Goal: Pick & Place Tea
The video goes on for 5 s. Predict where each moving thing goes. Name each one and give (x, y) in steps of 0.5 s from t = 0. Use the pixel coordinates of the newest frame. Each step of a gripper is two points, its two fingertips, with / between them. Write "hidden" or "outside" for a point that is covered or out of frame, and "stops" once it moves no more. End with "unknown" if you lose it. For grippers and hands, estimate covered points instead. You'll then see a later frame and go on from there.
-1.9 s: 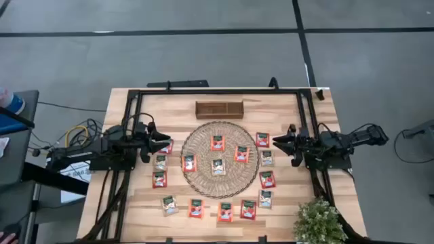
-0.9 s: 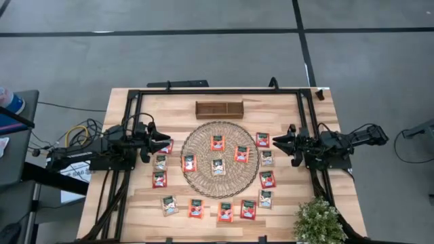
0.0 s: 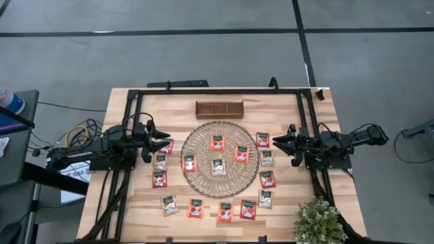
robot's right gripper: (273, 143)/(273, 140) (277, 135)/(276, 132) (283, 123)/(284, 120) (274, 127)/(276, 123) (269, 126)/(273, 118) (263, 131)/(264, 122) (263, 136)/(264, 128) (262, 136)/(264, 128) (264, 134)/(265, 131) (264, 129)/(264, 129) (264, 130)/(264, 130)

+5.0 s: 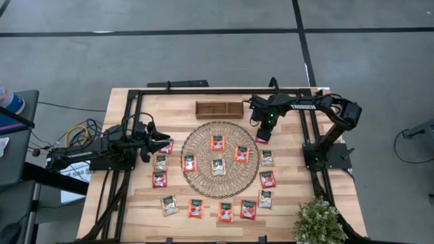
red tea bag: (262, 137) (262, 135) (262, 134) (262, 136) (263, 138) (263, 138) (263, 137) (265, 135) (257, 126) (249, 119) hidden
robot's right gripper: (264, 130)/(264, 130) (265, 127)/(265, 127) (265, 126)/(265, 126) (265, 126)/(265, 125) (268, 132)/(273, 127) (267, 138)/(273, 132) (267, 134)/(270, 131) (268, 133)/(269, 133) (262, 118)/(262, 118) (242, 97)/(242, 97) (236, 99)/(236, 99)

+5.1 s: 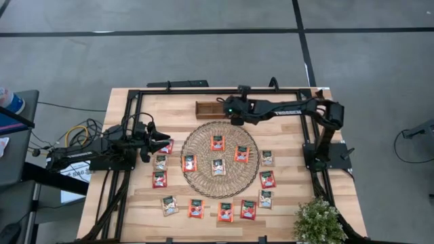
robot's right gripper: (235, 100)/(235, 100) (238, 97)/(238, 97) (237, 99)/(237, 99) (237, 101)/(237, 101) (236, 102)/(236, 102) (236, 103)/(237, 100) (237, 99)/(238, 92) (248, 87)/(250, 82) (238, 104)/(239, 100) (239, 102)/(240, 98) (239, 97)/(240, 93)

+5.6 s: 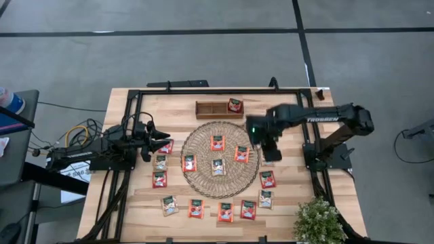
robot's right gripper: (264, 152)/(263, 147) (266, 178)/(265, 173) (267, 178)/(266, 173) (267, 174)/(266, 170) (267, 175)/(266, 170) (266, 172)/(266, 172) (265, 170)/(265, 170) (265, 170)/(265, 170) (256, 142)/(256, 142) (248, 100)/(248, 100) (245, 88)/(245, 88)

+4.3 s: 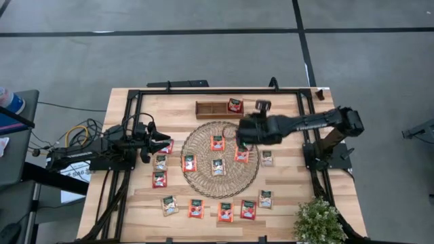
robot's right gripper: (253, 113)/(253, 113) (247, 88)/(247, 88) (239, 95)/(239, 95) (234, 97)/(234, 97) (237, 99)/(237, 99) (237, 99)/(237, 99) (236, 101)/(236, 101) (235, 102)/(235, 102) stops

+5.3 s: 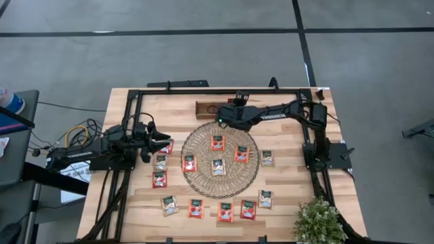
robot's right gripper: (236, 105)/(238, 99) (240, 117)/(242, 108) (258, 169)/(257, 161) (253, 199)/(250, 191) (249, 210)/(247, 202) (247, 211)/(247, 203) (250, 204)/(250, 197) (251, 203)/(251, 199) (252, 202)/(252, 202) (253, 195)/(253, 195) (245, 150)/(245, 150)

